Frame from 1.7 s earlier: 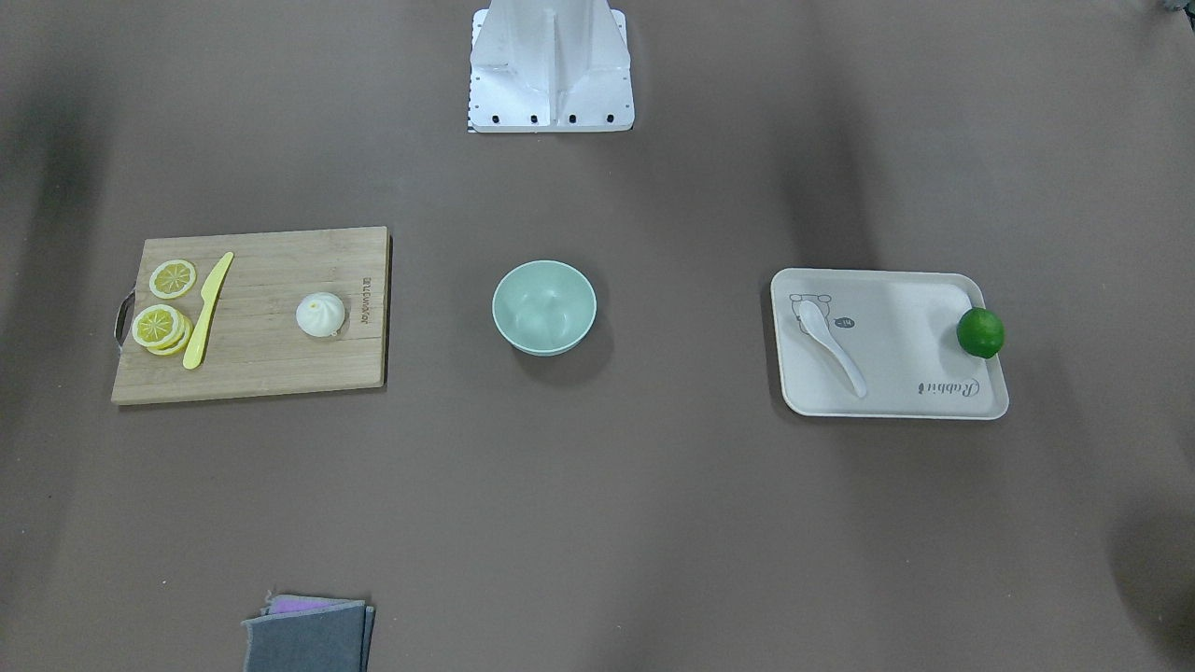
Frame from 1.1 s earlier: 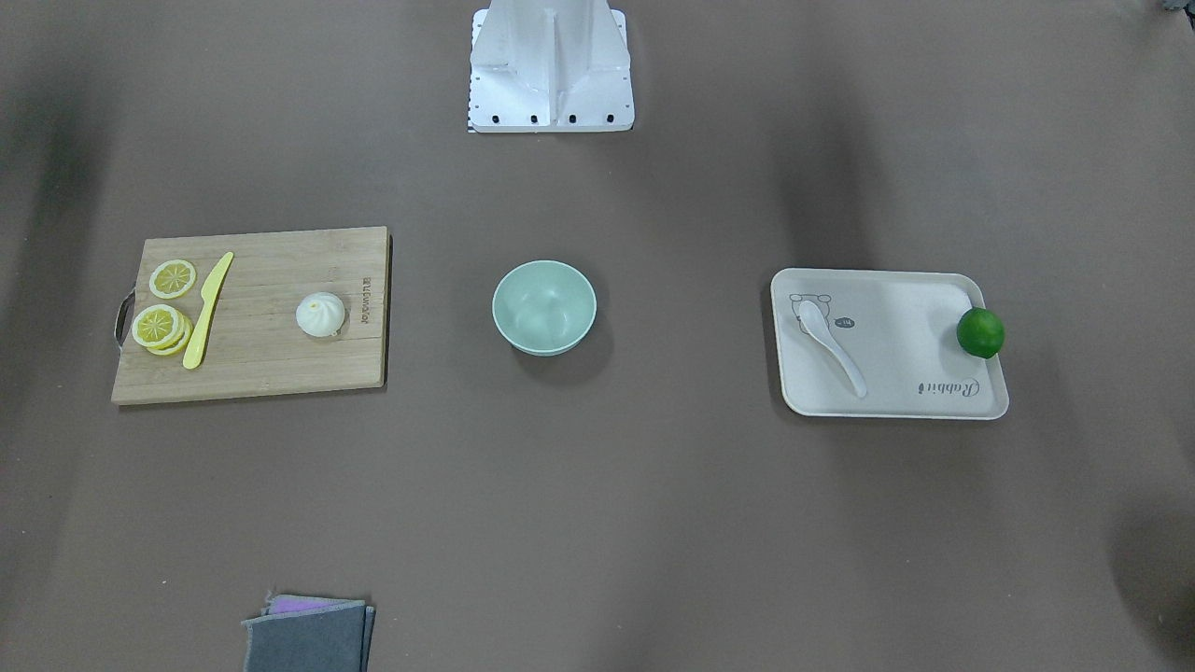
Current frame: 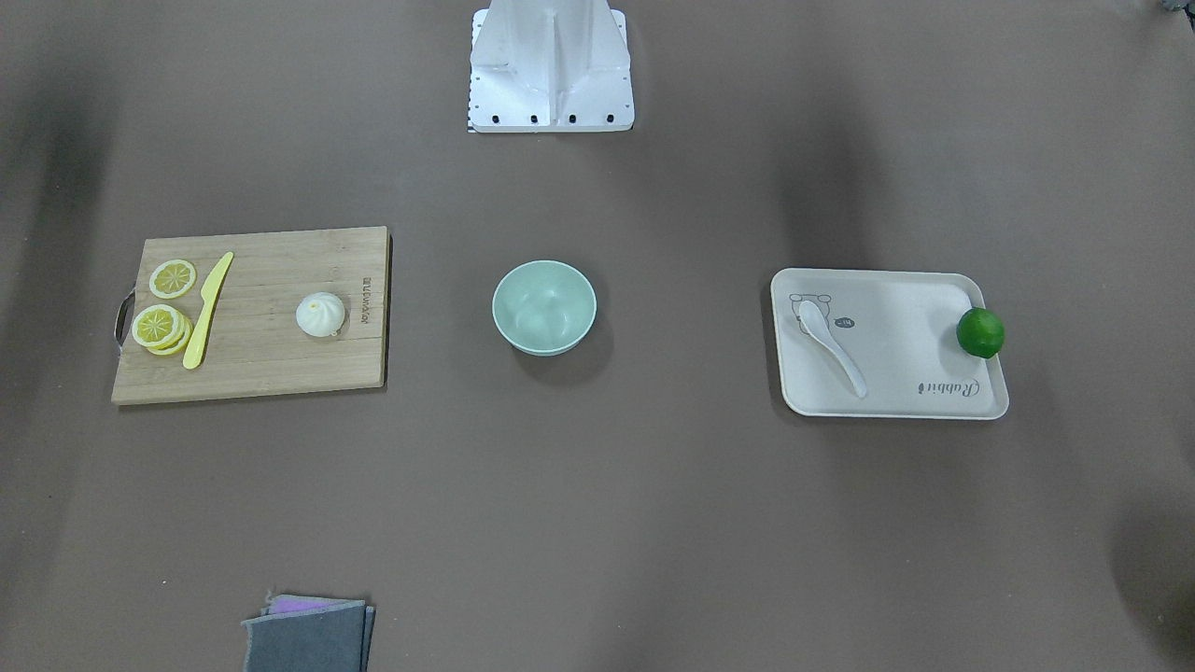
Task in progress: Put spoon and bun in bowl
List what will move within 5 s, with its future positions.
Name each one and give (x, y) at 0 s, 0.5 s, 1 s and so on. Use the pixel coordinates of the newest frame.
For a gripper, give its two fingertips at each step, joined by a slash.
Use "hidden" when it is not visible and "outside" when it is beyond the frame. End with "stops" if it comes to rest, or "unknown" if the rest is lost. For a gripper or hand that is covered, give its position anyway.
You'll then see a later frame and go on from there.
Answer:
robot's left gripper: outside outside outside outside outside/(1148, 214) (1061, 268)/(1003, 263) (927, 319)/(873, 325) (870, 351)/(825, 363) (853, 347)/(816, 357) (848, 350)/(822, 357) (832, 354)/(828, 355)
robot's right gripper: outside outside outside outside outside (33, 243)/outside (171, 272)/(97, 294) (285, 279)/(218, 299) (313, 282)/(248, 301) stops

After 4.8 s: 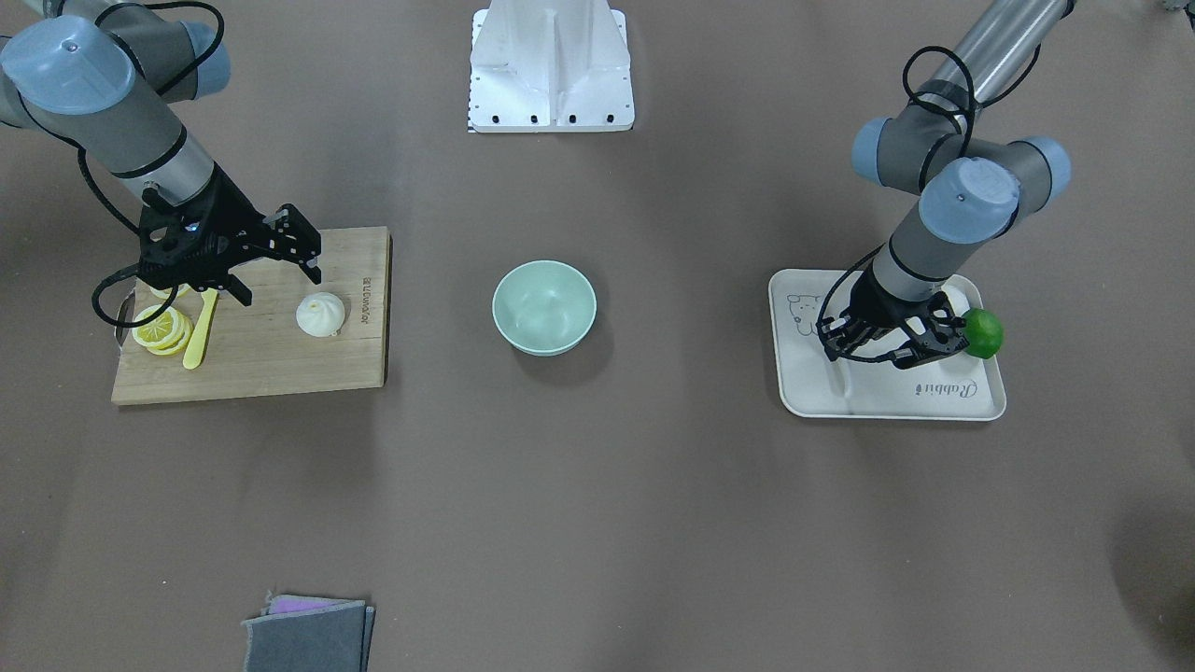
white ceramic spoon: (836, 349) (770, 341) (703, 333) (631, 322) (580, 327) (575, 332) (564, 335) (550, 336) (540, 334) stops
white steamed bun: (321, 314) (321, 314) (321, 314) (321, 314) (321, 313) (321, 308) (329, 305) (341, 303) (385, 296) (470, 280) (514, 283)
robot's left gripper: (844, 352)/(825, 357) (819, 353)/(815, 353) (731, 338)/(727, 338) (622, 313)/(617, 313) (576, 320)/(572, 319) (570, 326)/(565, 326) (561, 333)/(556, 333) (551, 333)/(546, 332) (581, 328)/(534, 322) (748, 301)/(687, 286) (840, 285)/(782, 268)
robot's right gripper: (317, 282)/(252, 301) (319, 282)/(255, 302) (338, 301)/(273, 320) (336, 321)/(279, 335) (332, 318)/(286, 329) (339, 309)/(294, 321) (331, 310)/(310, 315) (333, 307)/(320, 311) (389, 302)/(381, 304) (475, 285)/(466, 288) (543, 289)/(527, 293)

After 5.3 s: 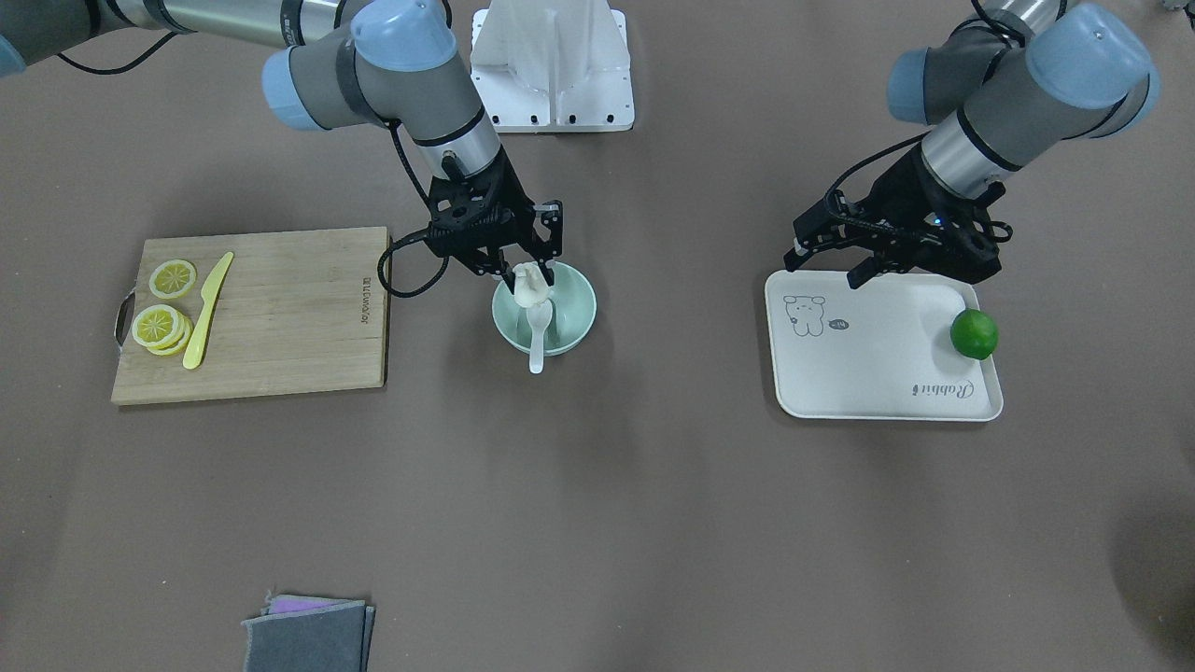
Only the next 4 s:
white steamed bun: (530, 284) (546, 291) (560, 299) stops
robot's left gripper: (851, 282)/(793, 266) (872, 280)/(815, 266) (916, 284)/(859, 271) (1083, 270)/(1020, 251) outside/(1161, 199) outside outside outside/(1191, 180) outside/(1180, 175)
robot's right gripper: (546, 278)/(500, 289) (502, 251)/(435, 267) (394, 280)/(323, 293) (90, 303)/(5, 323) outside outside stops

